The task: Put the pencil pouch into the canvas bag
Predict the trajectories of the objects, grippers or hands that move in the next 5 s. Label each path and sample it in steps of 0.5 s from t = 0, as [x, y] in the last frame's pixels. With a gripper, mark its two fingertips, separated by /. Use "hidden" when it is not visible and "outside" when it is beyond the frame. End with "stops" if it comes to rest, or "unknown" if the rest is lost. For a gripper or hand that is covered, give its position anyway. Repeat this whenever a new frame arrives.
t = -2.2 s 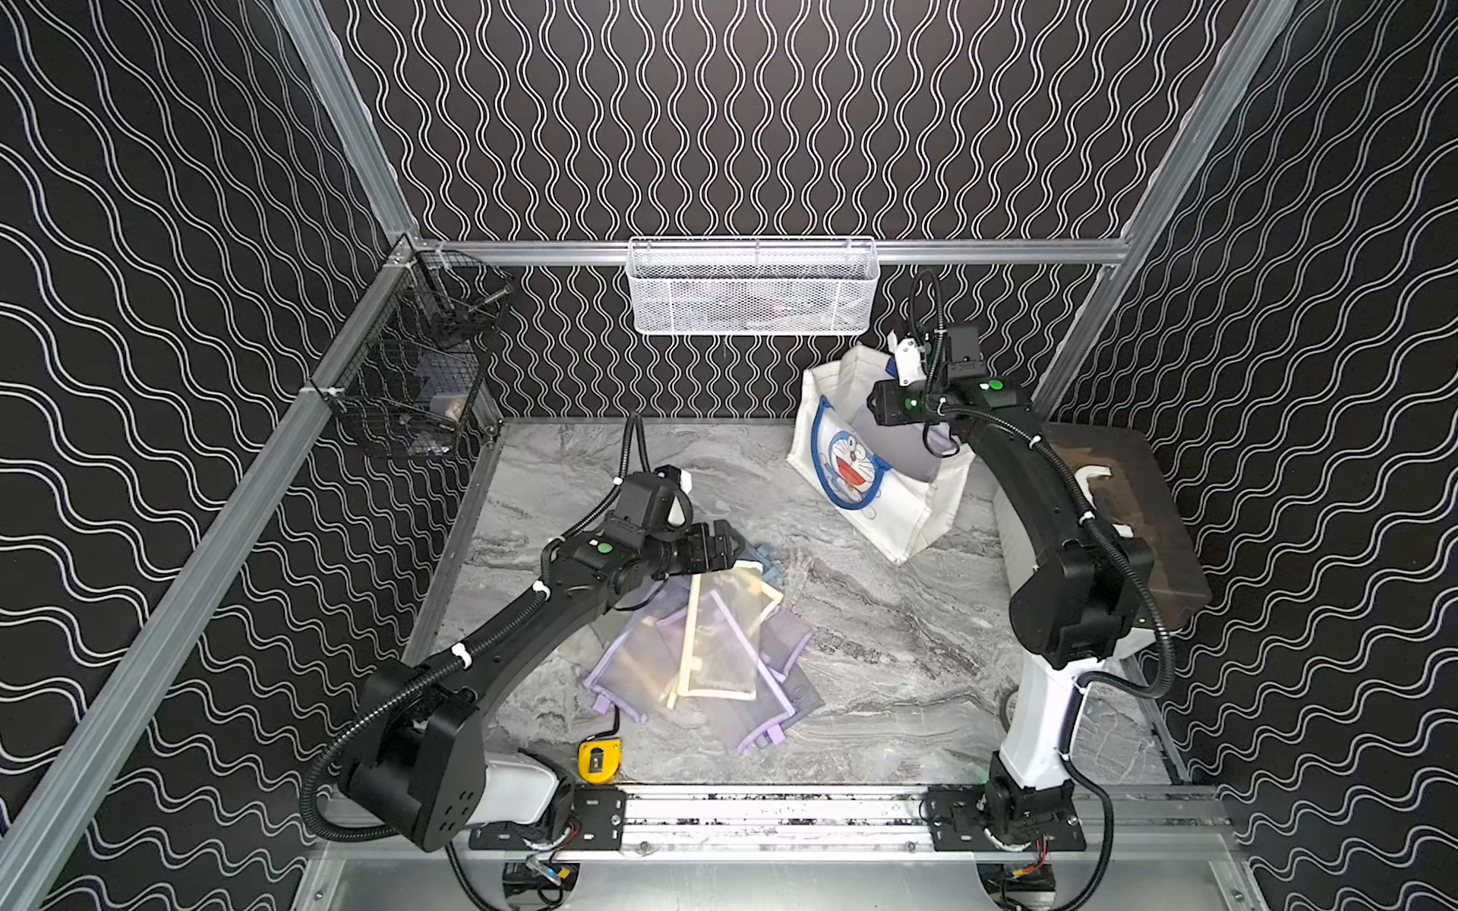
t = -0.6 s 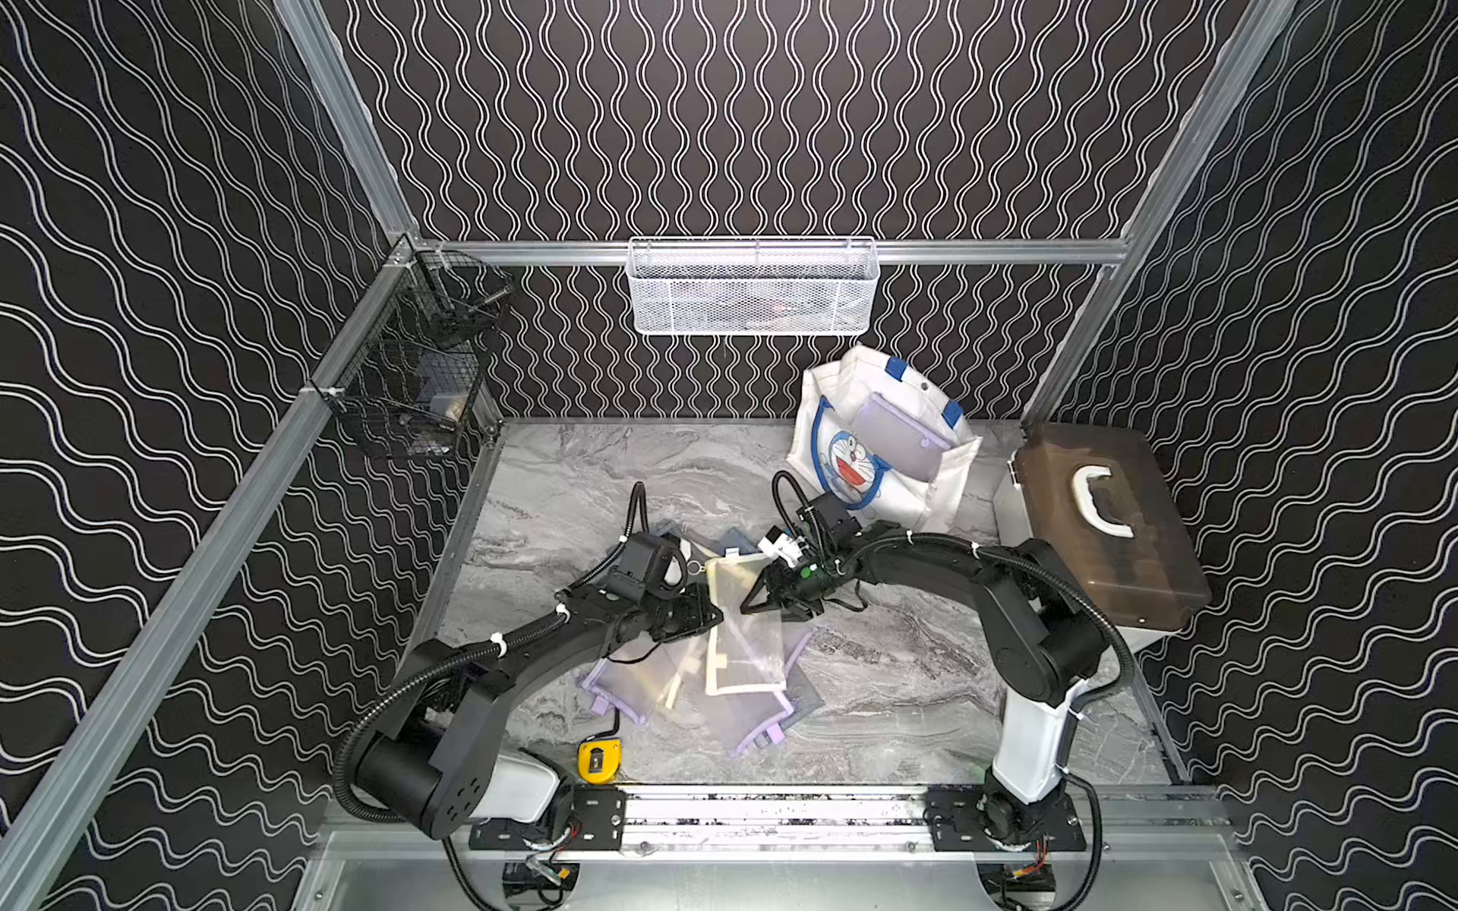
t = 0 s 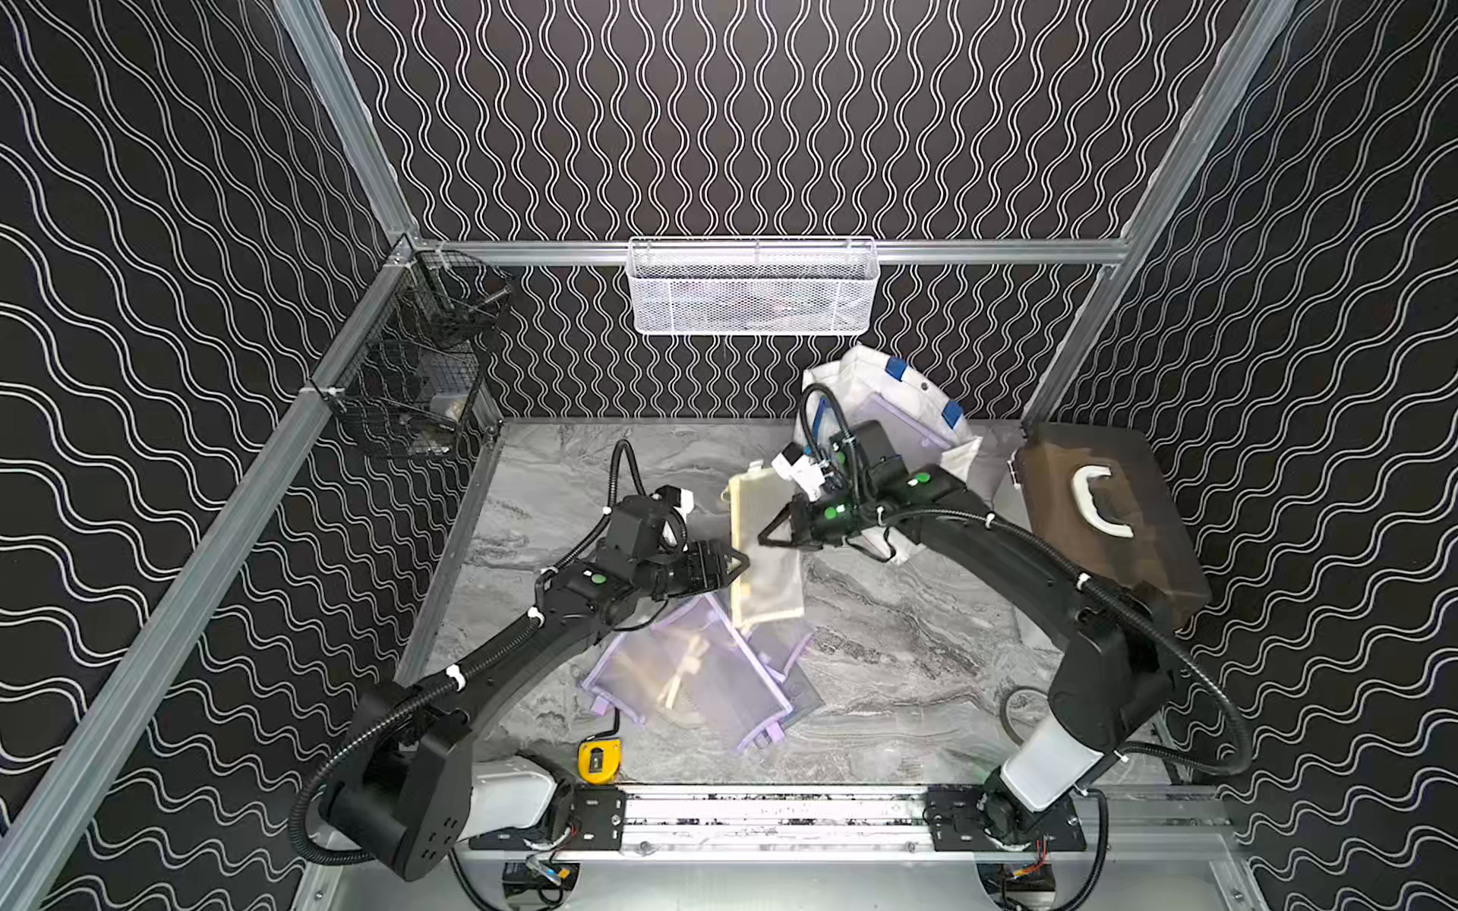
cream mesh pouch: [765, 547] [852, 469] [939, 391] [930, 402] [905, 421] [891, 428] [882, 435] hidden hidden hidden hidden
robot's left gripper: [720, 570]/[748, 562] [710, 558]/[750, 548] [715, 557]/[754, 547] [718, 547]/[757, 538] [709, 558]/[753, 549] [698, 578]/[745, 575] [687, 589]/[736, 590] [664, 621]/[713, 618] [658, 636]/[699, 624] [663, 680]/[700, 661] [692, 685]/[710, 674]
robot's right gripper: [760, 540]/[761, 540] [885, 399]/[886, 398] [954, 372]/[956, 372] [929, 392]/[931, 392] [899, 421]/[900, 420] [884, 435]/[885, 435] [856, 448]/[875, 443] [835, 433]/[872, 430] [761, 565]/[789, 572] [749, 626]/[773, 632] [742, 647]/[766, 652]

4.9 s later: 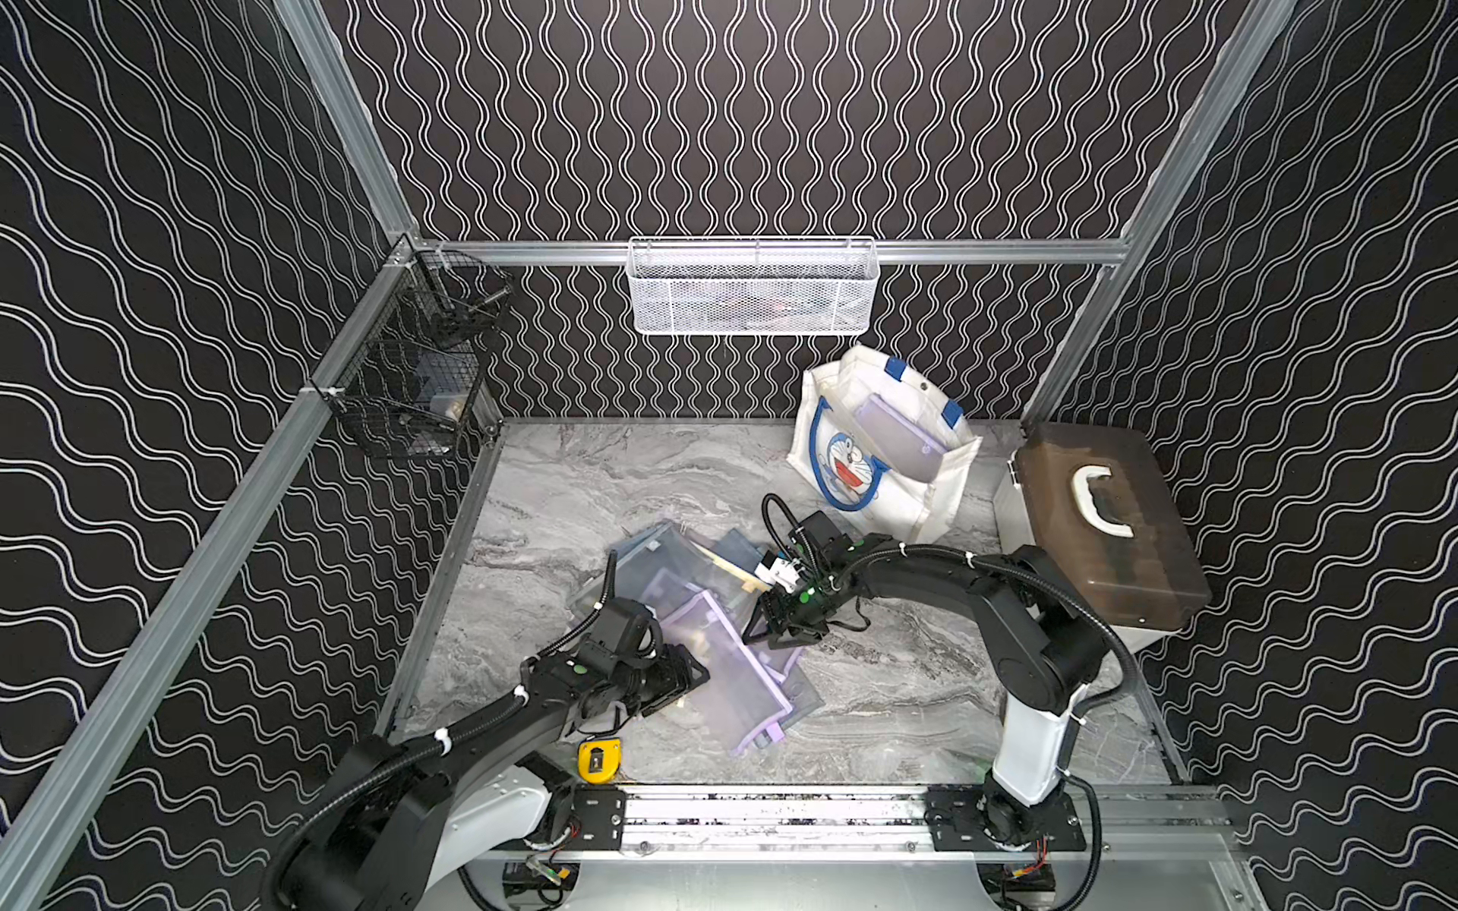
large purple mesh pouch: [720, 672] [731, 658] [749, 581] [764, 523] [803, 452] [880, 380] [914, 405] [901, 418] [882, 424] stops
robot's left gripper: [683, 691]/[708, 676] [712, 661]/[714, 660] [734, 577]/[735, 577] [749, 542]/[750, 542] [714, 543]/[752, 542] [695, 559]/[740, 552] [687, 570]/[732, 563] [682, 584]/[727, 578] [679, 578]/[725, 576] [675, 592]/[723, 592] [646, 621]/[695, 617]
robot's right gripper: [744, 642]/[769, 647] [738, 649]/[759, 653] [765, 563]/[781, 570] [777, 526]/[778, 528] [823, 445]/[824, 445] [905, 374]/[907, 374] [920, 415]/[923, 415] [890, 416]/[892, 416] [878, 431]/[880, 430] [870, 450]/[889, 446] [801, 474]/[839, 465]

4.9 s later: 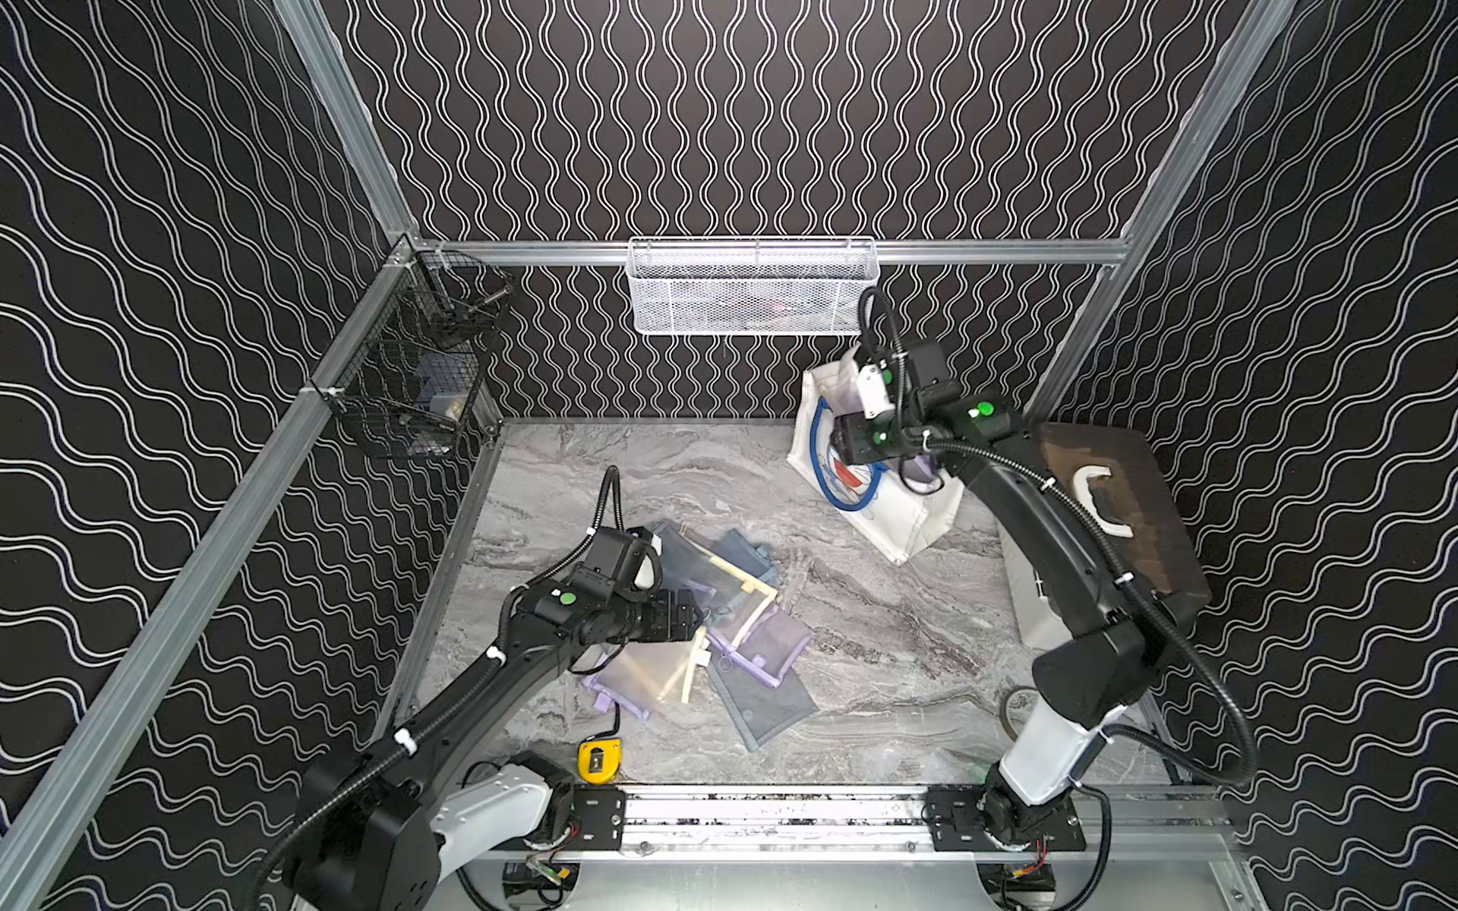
large gray mesh pouch: [679, 578] [681, 578] [695, 579] [695, 584] [685, 593] [697, 593] [733, 564] [832, 457] [909, 376] [899, 397] [889, 419]
large purple mesh pouch: [649, 651] [654, 651] [691, 648] [727, 638] stops
cream mesh pouch: [629, 649] [633, 649] [666, 649] [699, 651] stops
cream mesh pouch: [658, 638] [660, 637] [675, 635] [697, 631] stops
small purple mesh pouch: [765, 640] [768, 639] [786, 628] [813, 608] stops
blue-gray mesh pouch: [756, 683] [760, 682] [787, 669] [822, 651] stops
yellow-edged clear pouch: [720, 594] [722, 594] [738, 586] [754, 576] stops
robot's left gripper: [653, 621]/[702, 618] [636, 635]/[684, 628] [696, 644]/[737, 635] [696, 596]/[738, 595] [625, 586]/[665, 571] [667, 598]/[693, 589] [694, 602]/[718, 594] [671, 587]/[719, 577] [723, 584]/[770, 584] stops
robot's right gripper: [832, 442]/[870, 434] [738, 608]/[773, 605] [737, 611]/[768, 615] [737, 585]/[767, 590] [710, 586]/[737, 592] [707, 590]/[729, 598] [717, 570]/[719, 570] [791, 482]/[792, 482] [921, 377]/[922, 377] [901, 408]/[902, 408] [880, 434]/[882, 434]

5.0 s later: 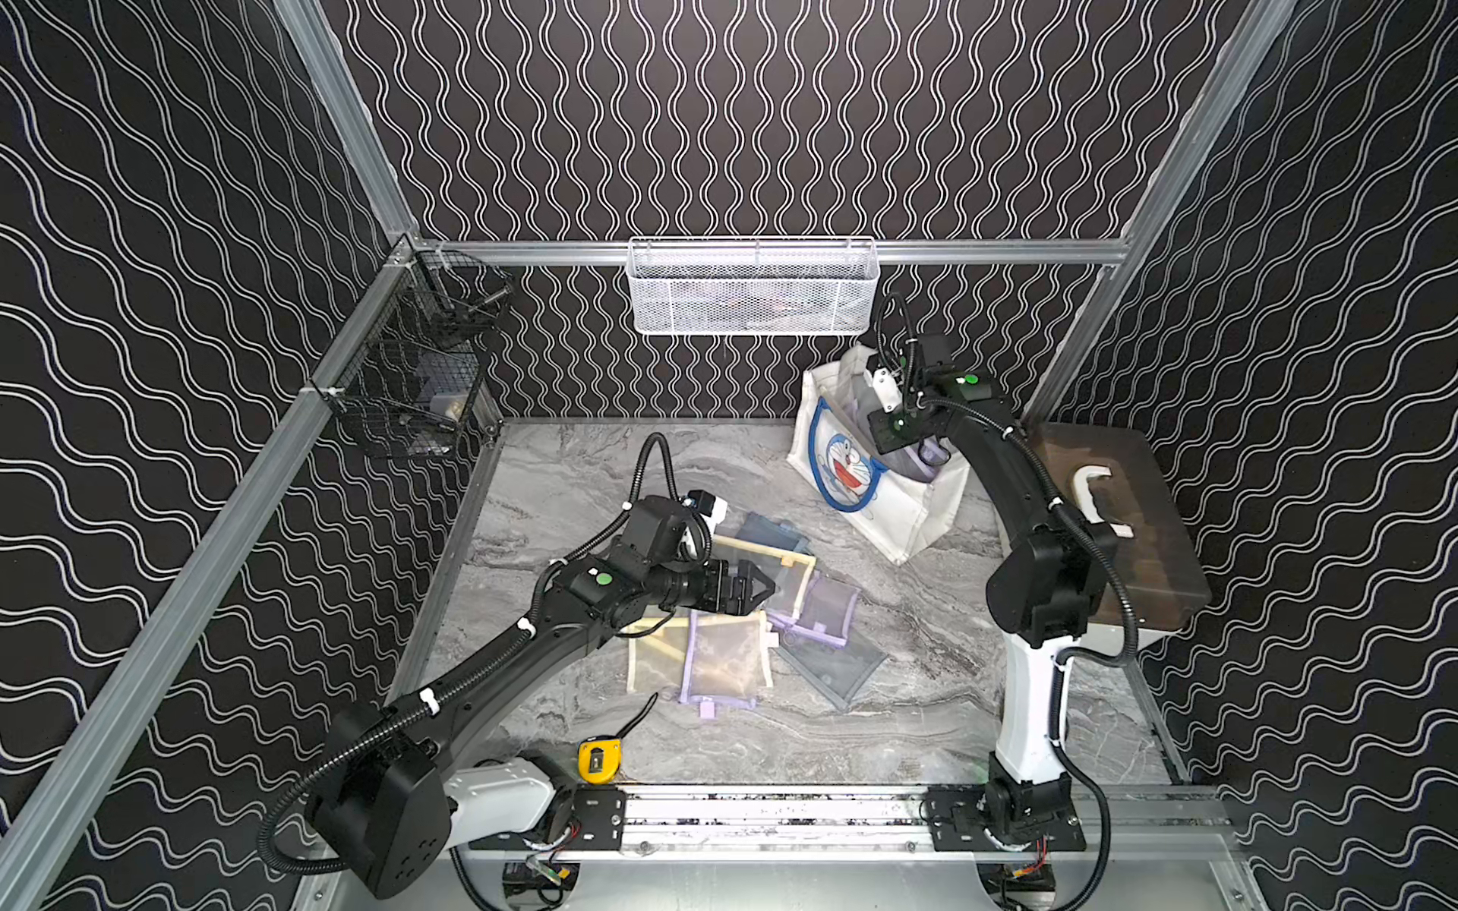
large purple mesh pouch: [727, 638] [727, 638] [727, 638] [727, 638] [727, 638] [727, 638] [727, 638] [727, 638] [727, 638] [732, 636] [763, 601]
robot's left gripper: [727, 582]/[774, 588] [723, 585]/[770, 590] [722, 584]/[769, 590] [721, 581]/[768, 588] [712, 583]/[761, 589] [705, 586]/[755, 591] [707, 586]/[757, 590] [671, 597]/[720, 591] [667, 621]/[711, 611] [691, 636]/[715, 627] [709, 616]/[711, 616]
robot's right gripper: [880, 434]/[882, 434] [874, 425]/[887, 422] [878, 432]/[879, 431] [865, 438]/[884, 436] [871, 429]/[893, 427] [877, 444]/[878, 444] [886, 420]/[911, 419] [853, 429]/[890, 423] [770, 601]/[801, 605] [741, 607]/[765, 614] [741, 596]/[767, 603]

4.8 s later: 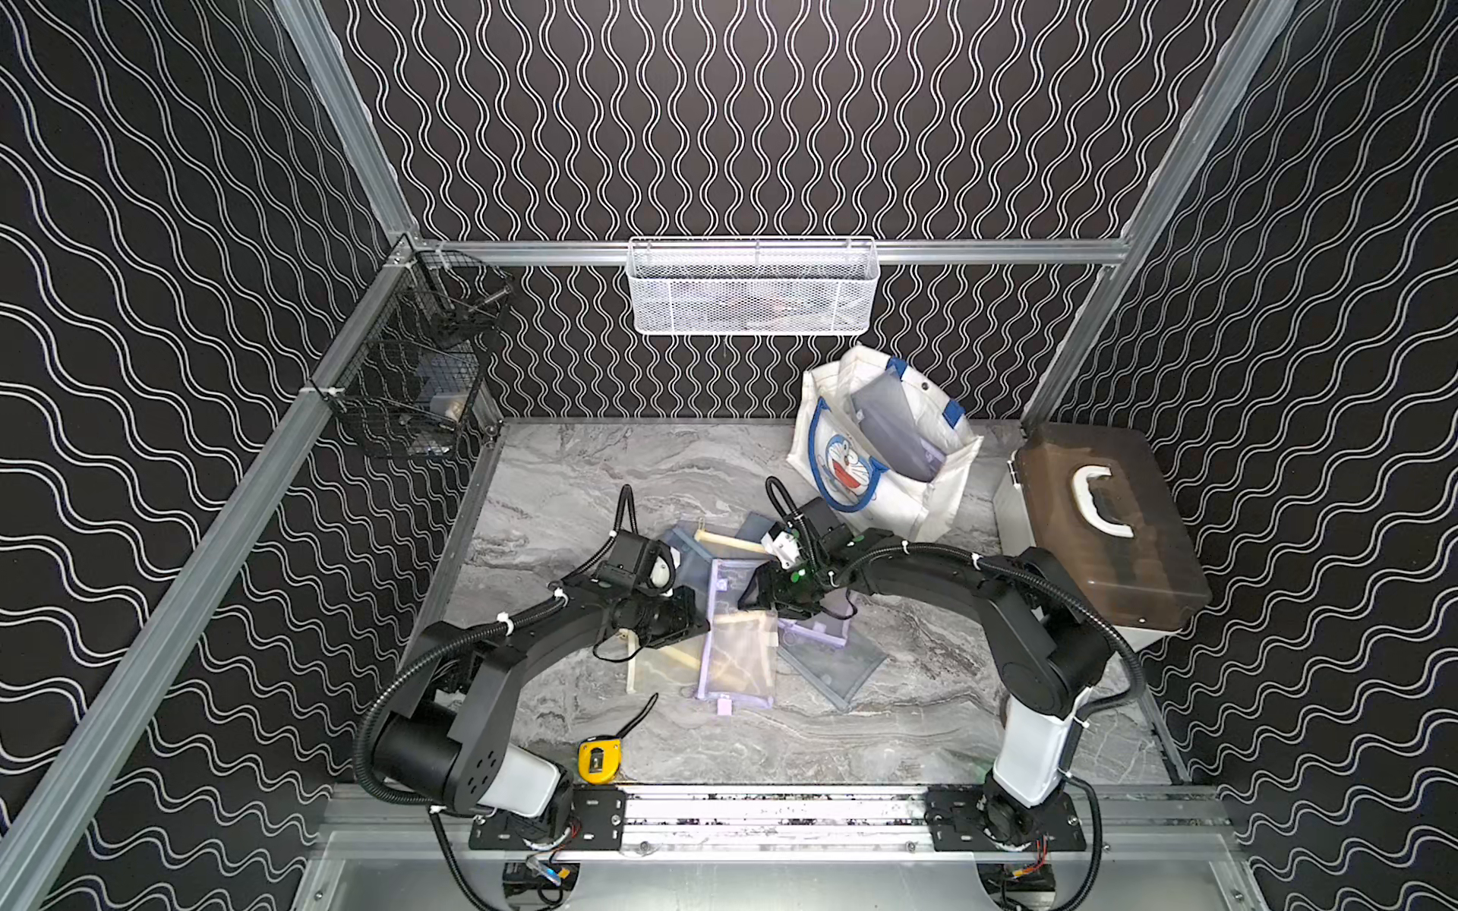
large purple mesh pouch: [740, 633] [797, 553] [854, 474] [911, 394] [914, 405] [899, 421] [889, 427] stops
cream mesh pouch: [699, 651] [699, 651] [699, 651] [699, 651] [699, 651] [699, 651] [699, 651] [699, 651] [710, 651] [727, 652] [736, 656]
cream mesh pouch: [697, 631] [697, 631] [697, 631] [697, 631] [697, 631] [697, 631] [697, 631] [697, 631] [707, 631] [722, 631] [728, 631]
robot's left gripper: [706, 628]/[710, 627] [717, 591]/[719, 590] [713, 575]/[735, 564] [688, 590]/[735, 583] [691, 592]/[739, 588] [691, 590]/[739, 586] [689, 594]/[738, 589] [661, 646]/[710, 633] [645, 674]/[691, 650] [671, 654]/[708, 629] [683, 638]/[716, 611]
robot's right gripper: [739, 606]/[762, 613] [752, 581]/[776, 589] [763, 535]/[764, 535] [907, 393]/[909, 393] [908, 389]/[910, 388] [884, 446]/[887, 446] [888, 404]/[922, 399] [765, 535]/[799, 524] [717, 597]/[748, 589] [735, 631]/[765, 623] [735, 639]/[755, 635]

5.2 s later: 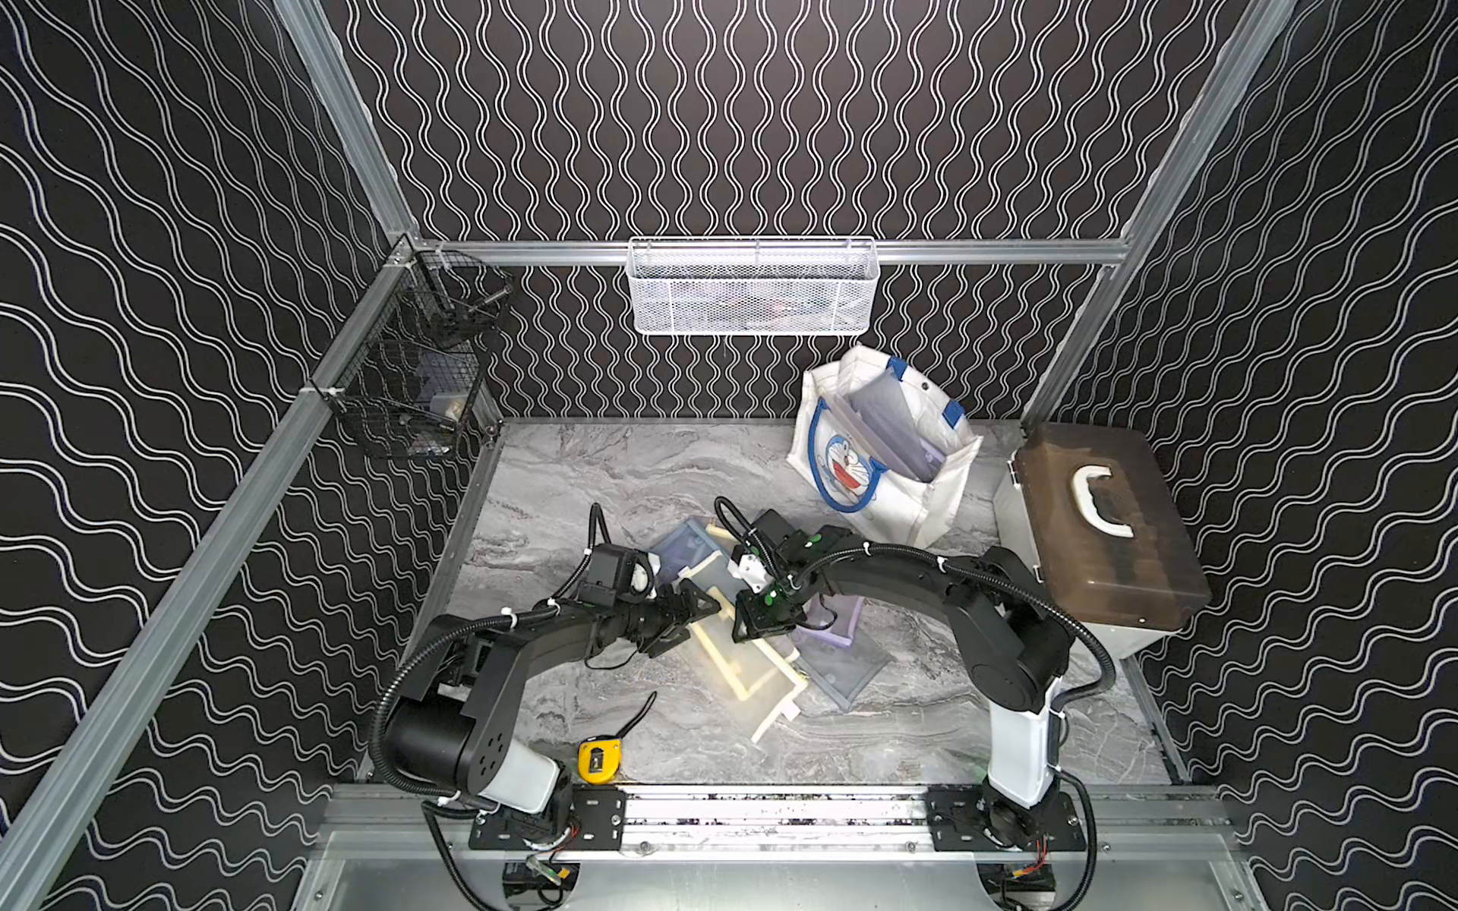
cream mesh pouch: [738, 658] [743, 649] [800, 501] [919, 389] [918, 387] [889, 419] stops
robot's left gripper: [688, 637]/[718, 610] [675, 621]/[712, 593] [667, 595]/[713, 581] [710, 606]/[757, 605] [710, 611]/[757, 609] [711, 611]/[759, 609] [711, 610]/[758, 608] [695, 620]/[744, 614] [676, 646]/[719, 629] [699, 638]/[729, 622] [720, 645]/[741, 635]
robot's right gripper: [734, 639]/[751, 636] [739, 624]/[741, 623] [798, 481]/[800, 480] [916, 356]/[918, 355] [913, 368]/[915, 367] [895, 410]/[897, 409] [871, 418]/[885, 415] [870, 369]/[923, 360] [766, 583]/[805, 576] [744, 618]/[776, 617] [760, 623]/[771, 622]

